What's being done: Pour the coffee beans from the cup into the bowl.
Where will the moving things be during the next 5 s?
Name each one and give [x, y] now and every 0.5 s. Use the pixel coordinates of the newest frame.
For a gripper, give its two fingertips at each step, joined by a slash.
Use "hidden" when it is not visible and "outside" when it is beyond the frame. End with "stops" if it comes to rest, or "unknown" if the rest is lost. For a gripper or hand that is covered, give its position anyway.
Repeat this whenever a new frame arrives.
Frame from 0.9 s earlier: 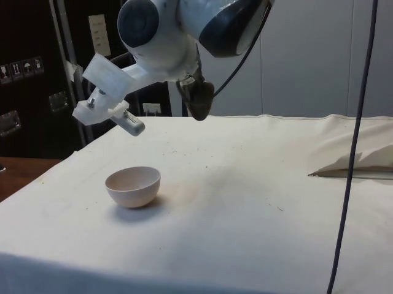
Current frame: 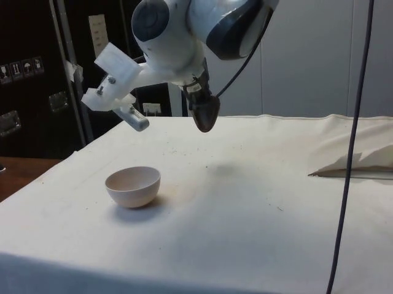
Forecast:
small brown wooden cup: [206, 113] [209, 119] [212, 123] [215, 127] [217, 130] [218, 132] [219, 134] [219, 135] [219, 136] [218, 137] [217, 139]
robot gripper: [202, 108]/[206, 105] [206, 113]/[210, 110] [209, 117]/[214, 114] [213, 121]/[217, 118] [215, 123]/[220, 120] [217, 125]/[221, 122] [218, 127]/[223, 124] [219, 129]/[224, 125] [220, 130]/[224, 127] [220, 132]/[224, 128] [220, 134]/[223, 130]

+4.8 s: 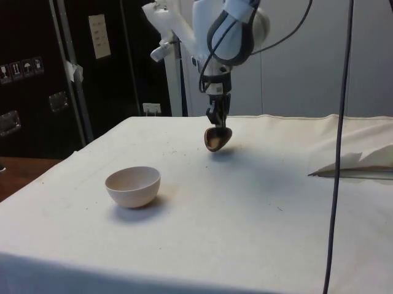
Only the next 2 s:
small brown wooden cup: [217, 138] [217, 141] [218, 143] [219, 146] [219, 149]
robot gripper: [220, 133]/[223, 129] [220, 136]/[223, 132] [217, 134]/[223, 129] [213, 129]/[221, 122] [209, 124]/[220, 115]

